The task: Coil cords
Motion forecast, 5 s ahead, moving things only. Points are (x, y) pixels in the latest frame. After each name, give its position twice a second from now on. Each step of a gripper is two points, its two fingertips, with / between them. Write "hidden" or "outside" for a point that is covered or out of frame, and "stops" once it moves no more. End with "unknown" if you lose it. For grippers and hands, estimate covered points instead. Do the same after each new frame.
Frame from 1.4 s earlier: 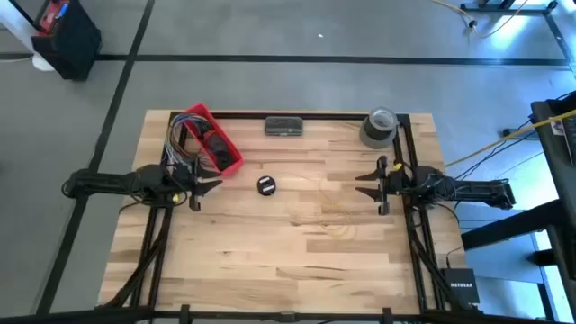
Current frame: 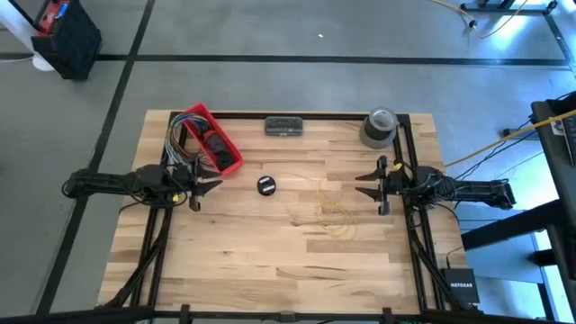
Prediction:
robot's left gripper: (223, 176)/(223, 181) (223, 176)/(223, 181) (223, 176)/(223, 181) (223, 175)/(223, 181) (220, 170)/(220, 176) (214, 164)/(215, 170) (213, 160)/(215, 166) stops
robot's right gripper: (355, 188)/(355, 179) (355, 188)/(355, 179) (355, 188)/(355, 179) (355, 188)/(355, 179) (356, 180)/(357, 171) (364, 184)/(362, 176) (347, 164)/(349, 155) (300, 174)/(299, 165) (284, 187)/(280, 180) (274, 191)/(270, 185) (270, 183)/(269, 181)

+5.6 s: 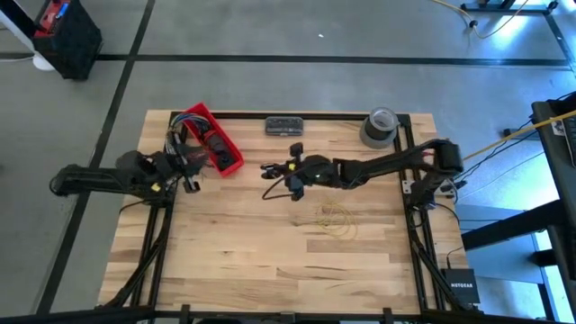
black wire spool: (270, 171) (267, 182) (269, 186) (268, 186) (268, 187) (266, 177) (265, 161) (268, 158) (268, 155) (269, 155) (269, 160)
robot's left gripper: (214, 148)/(217, 155) (263, 169)/(264, 176) (263, 173)/(264, 179) (263, 175)/(263, 181) (264, 180)/(264, 183) (261, 175)/(261, 175) (260, 158)/(260, 158) (260, 156)/(261, 156) (260, 153)/(260, 153) (261, 153)/(261, 153) (262, 159)/(262, 159)
robot's right gripper: (275, 167)/(275, 167) (273, 177)/(273, 177) (274, 179)/(274, 179) (275, 178)/(275, 178) (273, 184)/(273, 183) (293, 172)/(295, 165) (294, 169)/(297, 161) (275, 176)/(278, 167) (275, 179)/(278, 171) (276, 178)/(277, 174) (272, 177)/(275, 169)

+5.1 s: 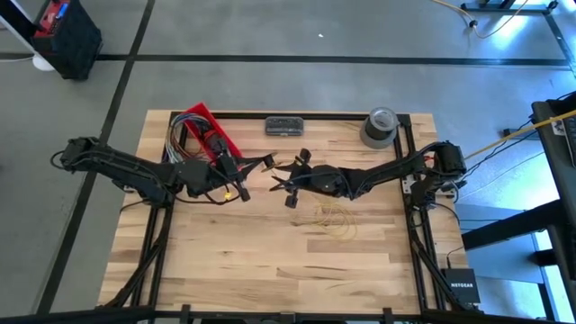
robot's left gripper: (261, 158)/(261, 158) (259, 156)/(259, 156) (258, 155)/(258, 155) (258, 155)/(258, 155) (258, 157)/(258, 157) (258, 158)/(258, 158) (258, 158)/(258, 158) (260, 157)/(260, 157) (271, 159)/(271, 159) (273, 155)/(273, 155) (273, 162)/(273, 162)
robot's right gripper: (272, 178)/(275, 169) (277, 182)/(278, 176) (280, 177)/(282, 171) (284, 183)/(286, 176) (286, 194)/(287, 188) (287, 194)/(288, 188) (282, 188)/(283, 185) (272, 183)/(272, 183) (271, 188)/(271, 188) (265, 211)/(265, 211) (274, 199)/(274, 198)

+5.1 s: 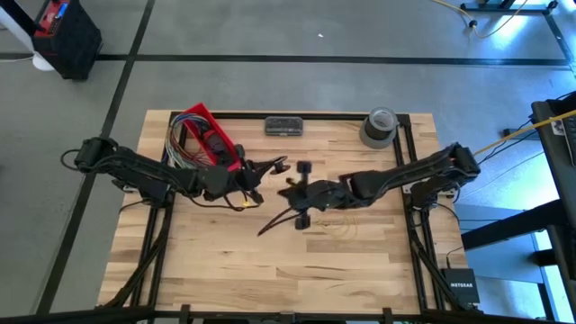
black wire spool: (279, 166) (275, 176) stops
robot's right gripper: (279, 191)/(279, 190) (307, 168)/(307, 167) (284, 179)/(284, 178) (264, 187)/(264, 187) (266, 191)/(268, 183) (287, 195)/(290, 182) (295, 187)/(299, 174) (295, 202)/(298, 190) (292, 199)/(294, 193) (289, 190)/(289, 190) (282, 194)/(282, 192)

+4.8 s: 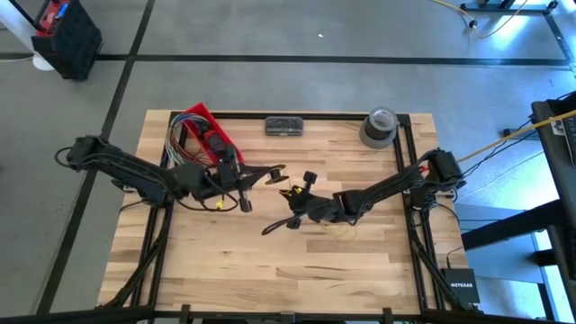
black wire spool: (275, 174) (275, 180) (275, 203) (275, 203) (275, 203) (274, 203) (274, 202) (275, 196) (290, 170) (295, 161) (294, 165)
robot's left gripper: (269, 170)/(269, 170) (270, 175)/(270, 175) (271, 197)/(271, 197) (271, 196)/(271, 196) (271, 194)/(271, 194) (271, 196)/(271, 197) (272, 197)/(271, 197) (270, 187)/(270, 194) (259, 176)/(260, 186) (282, 188)/(281, 197) (298, 192)/(298, 201)
robot's right gripper: (280, 191)/(281, 190) (300, 200)/(302, 190) (291, 195)/(293, 185) (286, 195)/(287, 189) (288, 200)/(289, 193) (281, 200)/(282, 193) (280, 194)/(280, 193) (282, 189)/(282, 188) (302, 166)/(303, 166) (305, 157)/(305, 157) (302, 163)/(302, 162)

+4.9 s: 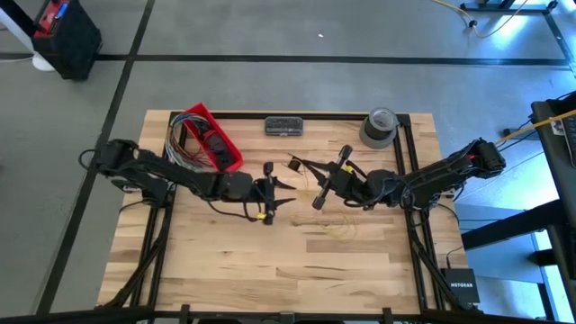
black wire spool: (294, 164) (293, 170) (292, 176) (292, 182) (290, 178) (286, 175) (279, 172) (271, 169) (269, 163) (267, 167) (266, 170)
robot's left gripper: (296, 191)/(296, 200) (301, 187)/(302, 195) (293, 182)/(293, 182) (269, 178)/(269, 178) (267, 174)/(267, 174) (268, 177)/(268, 177) (278, 181)/(278, 182) (282, 181)/(282, 181) stops
robot's right gripper: (302, 162)/(302, 162) (301, 165)/(301, 164) (303, 172)/(303, 172) (299, 179)/(299, 179) (294, 177)/(294, 177) (295, 169)/(295, 168) (285, 167)/(285, 167) (278, 166)/(278, 166) (277, 161)/(277, 160) (275, 164)/(275, 164) (273, 170)/(273, 169)

